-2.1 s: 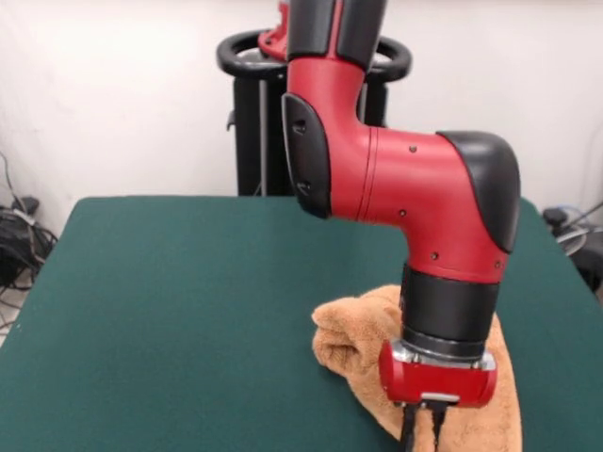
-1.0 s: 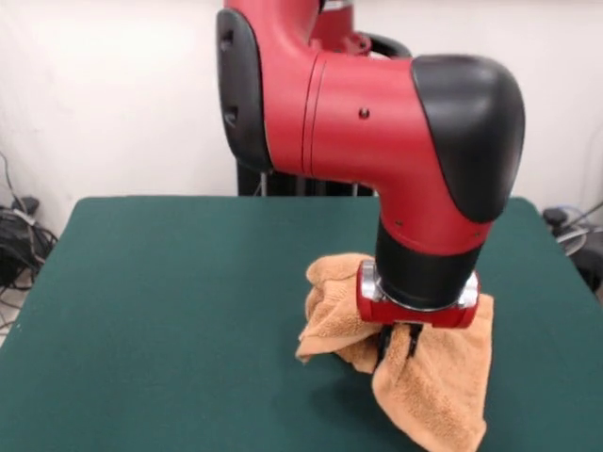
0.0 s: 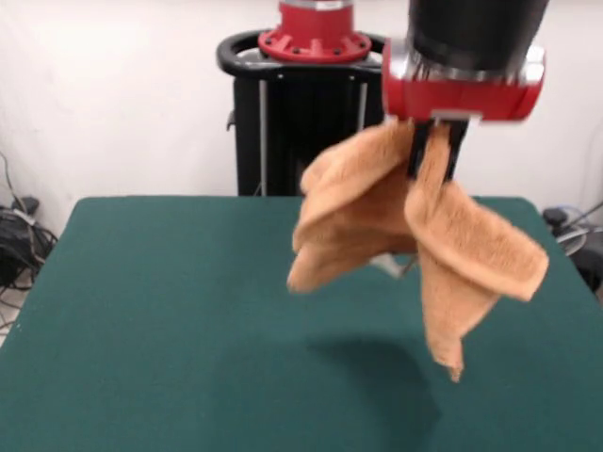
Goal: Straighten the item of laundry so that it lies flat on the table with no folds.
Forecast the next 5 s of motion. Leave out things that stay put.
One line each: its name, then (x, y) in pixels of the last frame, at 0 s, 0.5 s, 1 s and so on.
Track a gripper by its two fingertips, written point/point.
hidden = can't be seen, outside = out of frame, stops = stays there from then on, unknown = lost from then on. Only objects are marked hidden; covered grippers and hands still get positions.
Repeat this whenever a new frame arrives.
orange towel: (415, 226) (434, 173) (442, 129) (349, 177) (253, 233) (245, 277) (245, 300) (213, 313) (164, 287) (148, 223) (140, 220)
gripper: (433, 178)/(433, 178) (462, 67)/(462, 67) outside (329, 76)/(329, 76) (245, 150)/(245, 150) (245, 194)/(245, 194) (247, 206)/(247, 206) (172, 227)/(172, 227) (145, 211)/(145, 211) (164, 125)/(164, 125) (111, 97)/(111, 97)

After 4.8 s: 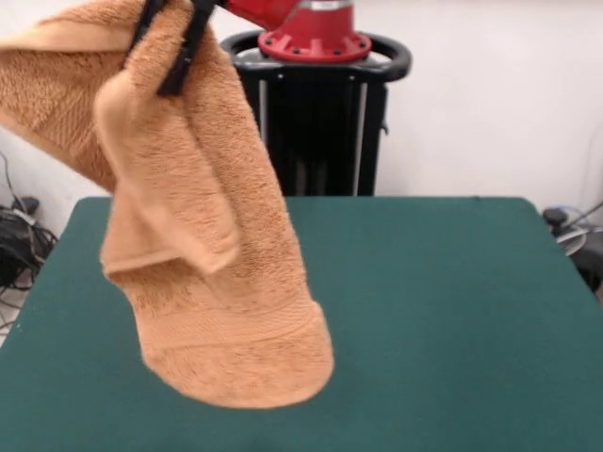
orange towel: (179, 202) (85, 255) (26, 364) (45, 378) (83, 405) (117, 433) (128, 432) (139, 430) (194, 420) (257, 410) (259, 411)
gripper: (156, 91)/(156, 91) (24, 134)/(24, 134) outside outside (100, 391)/(100, 391) outside outside outside outside (383, 425)/(383, 425) (331, 428)/(331, 428)

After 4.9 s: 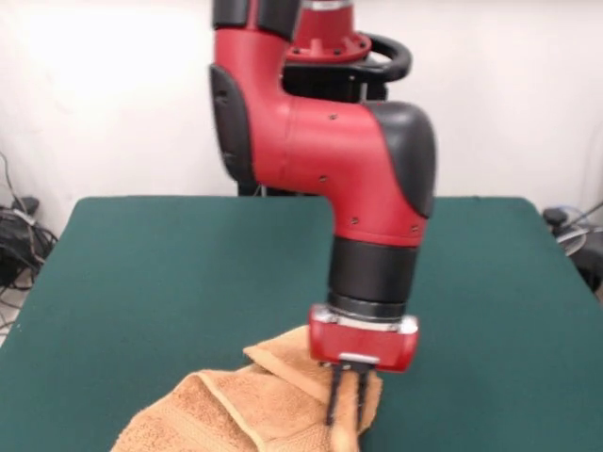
orange towel: (262, 410) (248, 416) (243, 418) (243, 418) (239, 414) (257, 401) (271, 392) stops
gripper: (357, 426)/(357, 426) (303, 433)/(303, 433) (319, 437)/(281, 430) (318, 437)/(280, 430) (309, 437)/(272, 431) (312, 349)/(277, 343) (295, 233)/(257, 226) (262, 263)/(222, 254) (232, 374)/(191, 364) outside outside

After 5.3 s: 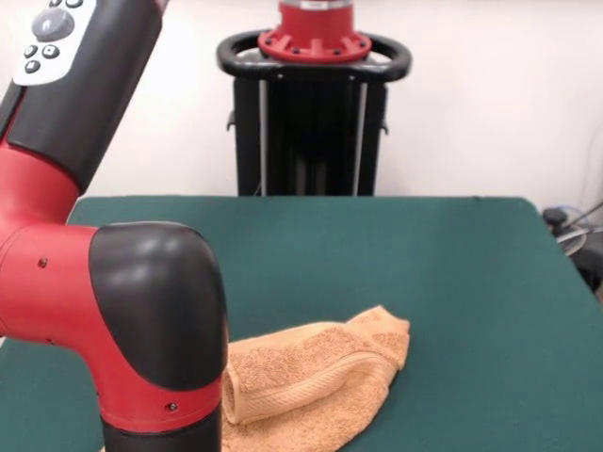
orange towel: (270, 395) (270, 395) (270, 395) (270, 395) (271, 395) (271, 395) (271, 396) (272, 403) (280, 417) (300, 434) (320, 445)
gripper: outside outside outside outside (314, 442)/(272, 449) (342, 366)/(306, 375) (341, 378)/(304, 387) outside outside outside outside

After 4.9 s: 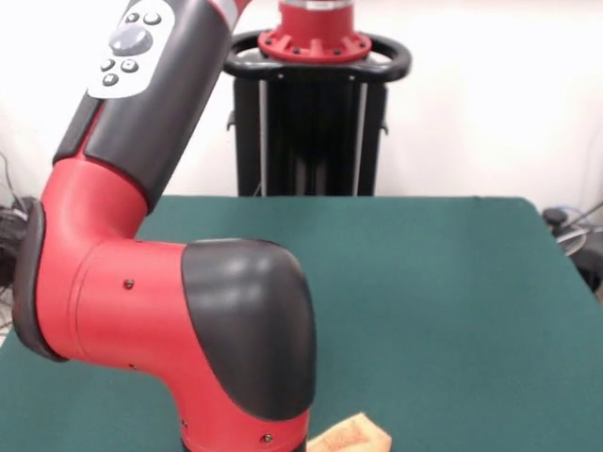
orange towel: (325, 447) (300, 435) (297, 431) (297, 431) (299, 434) stops

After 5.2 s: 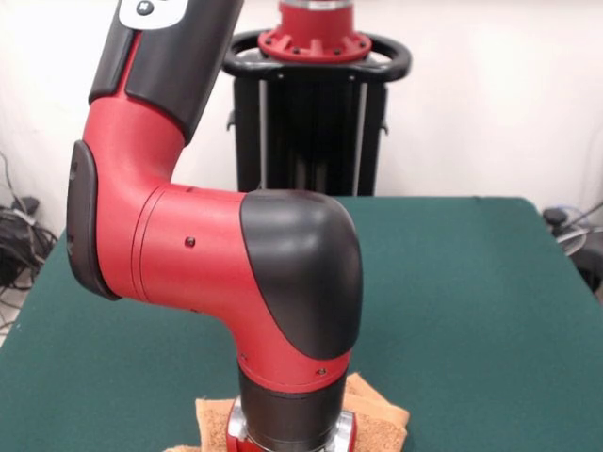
orange towel: (296, 437) (290, 424) (276, 417) (268, 416) (272, 416) (292, 399) (331, 335) (336, 344) (328, 409) stops
gripper: outside outside (265, 435)/(265, 435) (258, 435)/(258, 435) (263, 439)/(263, 439) (310, 353)/(310, 353) (342, 242)/(342, 242) (351, 195)/(351, 195) (363, 203)/(363, 203) (366, 251)/(366, 251) (337, 370)/(337, 370)

